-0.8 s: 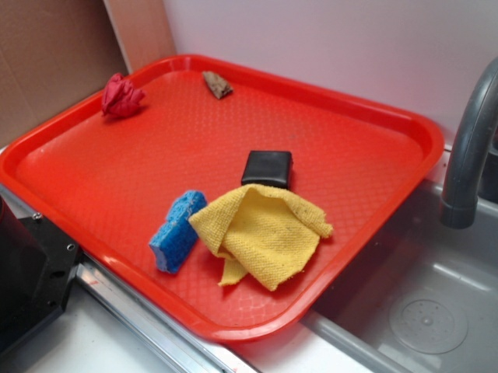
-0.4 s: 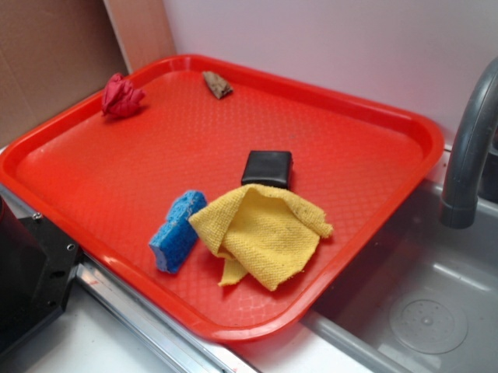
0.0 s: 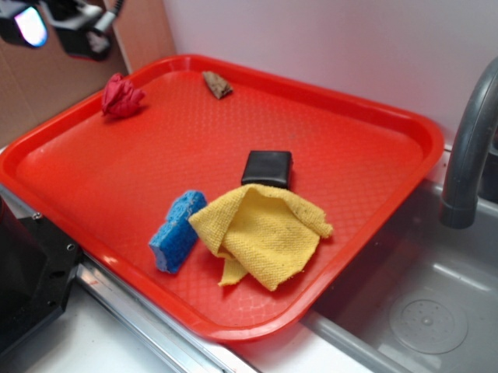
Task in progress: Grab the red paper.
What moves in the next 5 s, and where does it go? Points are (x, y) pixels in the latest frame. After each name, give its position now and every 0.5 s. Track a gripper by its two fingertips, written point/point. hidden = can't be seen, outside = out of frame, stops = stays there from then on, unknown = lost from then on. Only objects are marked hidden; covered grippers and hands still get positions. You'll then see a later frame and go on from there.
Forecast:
crumpled red paper: (121, 98) (121, 98) (121, 98) (121, 98) (123, 95) (131, 89) (136, 85) stops
black robot gripper: (36, 41)/(67, 50) (85, 84)/(132, 83) (84, 91)/(130, 89) (86, 103)/(128, 98) (100, 110)/(139, 106) (117, 109)/(139, 107) (126, 109)/(135, 109) (125, 106)/(130, 106) (124, 96)/(132, 94) (124, 86)/(153, 77) (128, 75)/(166, 66)

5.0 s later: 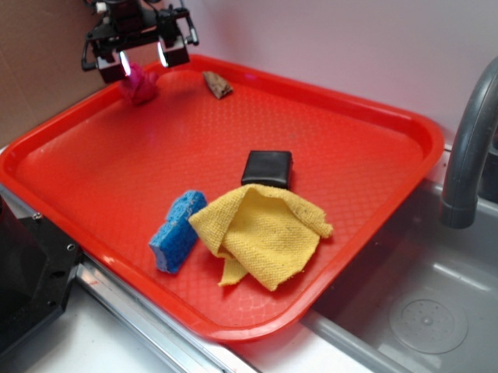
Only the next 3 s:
crumpled red paper: (138, 86) (138, 83) (140, 80) (146, 77) (145, 78) (142, 79) (111, 64)
black robot gripper: (128, 75)/(166, 66) (121, 88)/(158, 80) (124, 95)/(159, 89) (138, 96)/(166, 91) (139, 94)/(159, 91) (135, 96)/(156, 93) (106, 83)/(127, 79)

